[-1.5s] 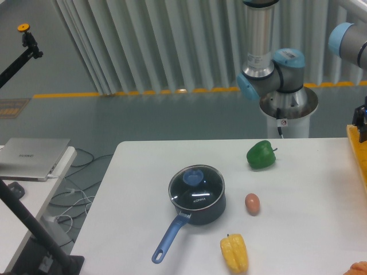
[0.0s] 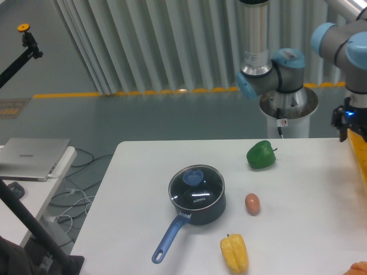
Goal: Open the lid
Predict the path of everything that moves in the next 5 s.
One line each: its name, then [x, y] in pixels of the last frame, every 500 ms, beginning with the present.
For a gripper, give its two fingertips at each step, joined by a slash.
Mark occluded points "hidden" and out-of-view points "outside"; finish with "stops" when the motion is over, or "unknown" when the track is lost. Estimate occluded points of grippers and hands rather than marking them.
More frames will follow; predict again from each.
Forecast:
black two-finger gripper: [342, 141]/[366, 146] [299, 145]/[325, 152] [256, 149]/[283, 157] [213, 153]/[240, 163] [188, 158]/[214, 168] [182, 163]/[206, 173] [181, 168]/[205, 178] [181, 172]/[205, 182] [181, 175]/[205, 184] [181, 177]/[205, 186] [182, 178]/[204, 186]

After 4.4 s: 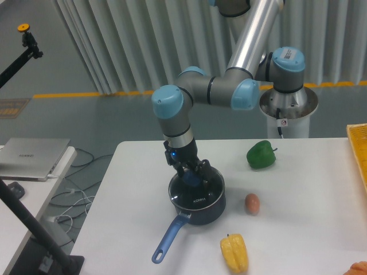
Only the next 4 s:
glass lid with blue knob: [196, 187] [196, 187] [196, 187] [196, 186] [197, 185] [201, 180] [228, 175] [261, 171] [283, 168]
black two-finger gripper: [181, 176]/[205, 186] [181, 178]/[204, 186] [182, 177]/[202, 185] [182, 175]/[200, 183] [182, 173]/[199, 180] [187, 166]/[204, 173] [214, 161]/[232, 168] [247, 157]/[266, 164] [269, 154]/[289, 161]

